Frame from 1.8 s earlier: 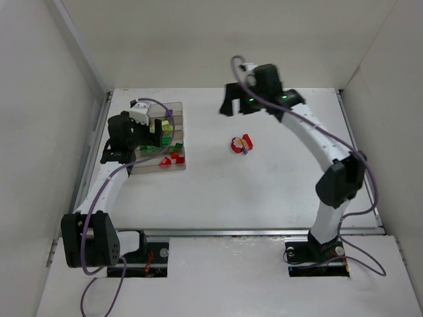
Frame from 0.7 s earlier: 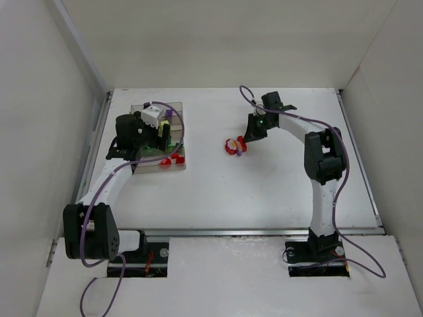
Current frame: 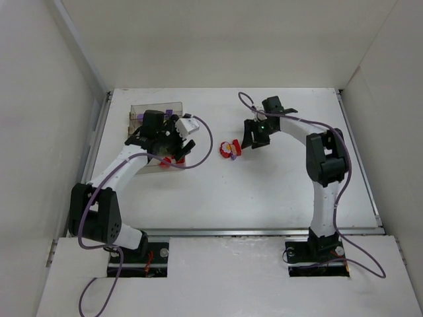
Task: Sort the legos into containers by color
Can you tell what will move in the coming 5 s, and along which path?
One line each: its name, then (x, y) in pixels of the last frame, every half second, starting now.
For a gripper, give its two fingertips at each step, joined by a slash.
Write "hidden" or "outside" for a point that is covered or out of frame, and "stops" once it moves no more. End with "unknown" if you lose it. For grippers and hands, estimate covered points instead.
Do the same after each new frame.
red rectangular lego brick: (237, 147) (237, 147) (237, 147) (255, 139) (333, 101) (317, 97) hidden hidden (314, 96) stops
round red flower lego: (225, 150) (225, 150) (225, 150) (219, 163) (189, 221) (167, 216) (162, 215) stops
rounded purple lego with orange print: (232, 153) (232, 153) (232, 152) (225, 167) (190, 226) (168, 210) (163, 206) stops
robot's left gripper: (180, 135)/(190, 151) (180, 133)/(190, 149) (180, 133)/(190, 149) (179, 132)/(190, 148) (181, 133)/(191, 149) (181, 133)/(191, 150) (179, 133)/(190, 151) (176, 135)/(187, 152) (175, 131)/(187, 147) (176, 127)/(188, 142) (174, 126)/(187, 141)
robot's right gripper: (242, 148)/(252, 148) (229, 154)/(244, 147) (233, 155)/(248, 147) (233, 155)/(242, 151) (233, 153)/(236, 152) (230, 152)/(238, 150) (271, 91)/(287, 98) (298, 95)/(306, 112) (313, 87)/(316, 103) (320, 91)/(318, 102) (316, 97)/(316, 99)

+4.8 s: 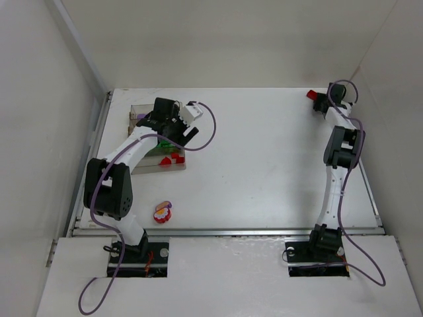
red rectangular lego brick: (314, 96) (312, 96) (308, 100) (299, 109) (273, 117) (272, 117) (272, 117) (272, 117) (272, 117) (265, 116) (247, 106)
robot's left gripper: (175, 126)/(187, 141) (174, 126)/(187, 141) (174, 125)/(187, 141) (175, 124)/(187, 139) (185, 125)/(196, 142) (188, 127)/(198, 145) (186, 128)/(197, 145) (185, 128)/(196, 146) (185, 129)/(195, 147) (185, 128)/(195, 146) (194, 113)/(203, 137)
robot's right gripper: (317, 97)/(316, 102) (315, 101)/(315, 101) (311, 105)/(311, 105) (304, 113)/(304, 113) (262, 129)/(262, 129) (270, 108)/(287, 118) (274, 116)/(293, 120) (266, 116)/(283, 120) (263, 115)/(279, 119) (261, 116)/(273, 119) (233, 100)/(241, 101)

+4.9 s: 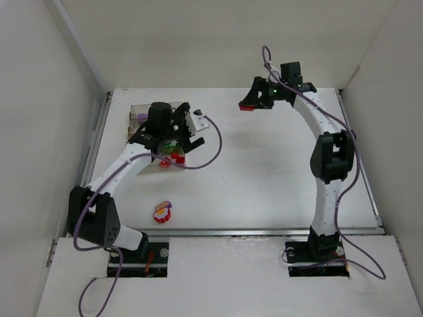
red rectangular lego brick: (247, 106) hidden hidden hidden hidden hidden (143, 160) stops
robot's left gripper: (192, 117)/(201, 141) (208, 100)/(217, 126) (213, 112)/(216, 121) (210, 115)/(213, 124) (204, 126)/(208, 134) (160, 136)/(165, 142) (153, 144)/(165, 163) (149, 137)/(162, 157) (98, 118)/(132, 124) (66, 136)/(107, 134) (63, 140)/(104, 135)
robot's right gripper: (240, 105)/(249, 107) (205, 117)/(208, 114) (204, 120)/(208, 117) (202, 122)/(206, 121) (203, 121)/(208, 119) (218, 115)/(229, 118) (218, 120)/(231, 123) (213, 134)/(229, 130) (187, 194)/(197, 177) (171, 199)/(172, 179) (175, 208)/(172, 193)

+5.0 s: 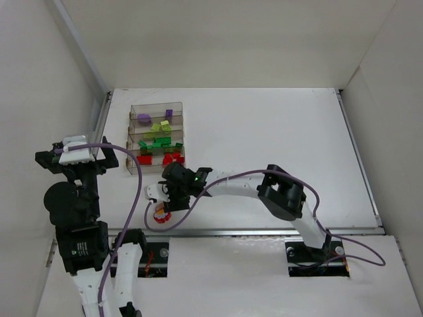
rounded purple lego with orange print: (163, 206) (160, 207) (157, 207) (157, 207) (157, 207) hidden hidden hidden hidden hidden (194, 140)
robot's left gripper: (63, 140)/(104, 135) (63, 140)/(103, 135) (64, 141)/(104, 135) (65, 141)/(105, 135) (64, 142)/(104, 136) (60, 143)/(101, 136) (59, 144)/(99, 136) (59, 146)/(99, 136) (59, 146)/(99, 137) (64, 143)/(105, 137) (110, 114)/(142, 133)
robot's right gripper: (175, 208)/(172, 193) (167, 208)/(163, 196) (166, 209)/(163, 200) (179, 199)/(185, 177) (170, 169)/(192, 157) (144, 212)/(165, 200) (153, 220)/(173, 209) (151, 224)/(169, 210) (149, 220)/(165, 208) (161, 218)/(174, 208) (196, 144)/(207, 135)

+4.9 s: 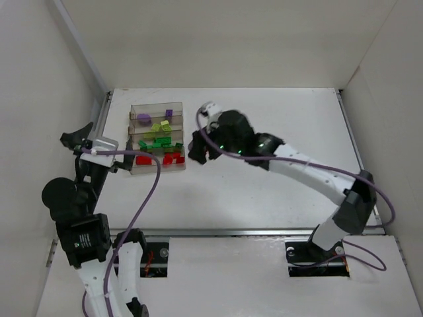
round red flower lego: hidden (204, 133) (204, 134) (204, 137) (203, 141) (204, 143) (214, 143) (220, 143) (219, 144) (211, 142) (191, 141)
rounded purple lego with orange print: (192, 145) (197, 129) (198, 127) (198, 130) (197, 134) (193, 137) (180, 139) hidden hidden (157, 115) (157, 115)
robot's left gripper: (93, 120)/(131, 133) (159, 97)/(167, 125) (188, 107)/(183, 130) (198, 126)/(192, 145) (204, 121)/(198, 137) (199, 130)/(196, 138) (182, 130)/(180, 138) (157, 98)/(160, 105) (155, 100)/(160, 105) (151, 96)/(164, 110) (91, 83)/(117, 83)
robot's right gripper: (188, 156)/(200, 147) (202, 141)/(204, 130) (200, 137)/(201, 130) (200, 140)/(201, 134) (198, 145)/(199, 139) (197, 147)/(198, 140) (211, 146)/(217, 141) (213, 146)/(220, 142) (213, 146)/(220, 142) (210, 147)/(217, 142) (167, 142)/(176, 134)

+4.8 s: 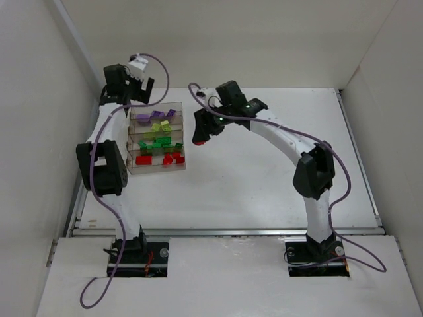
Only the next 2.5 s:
round red flower lego: (200, 139) (177, 144) (171, 150) (171, 153) stops
robot's left gripper: (127, 83)/(148, 92) (82, 120)/(106, 112) (78, 121)/(103, 111) (78, 121)/(103, 111) (73, 123)/(97, 112) (70, 123)/(95, 112)
robot's right gripper: (192, 141)/(201, 135) (167, 147)/(178, 142) (162, 149)/(174, 145) (159, 155)/(175, 148) (269, 77)/(290, 85) (308, 97)/(329, 110)

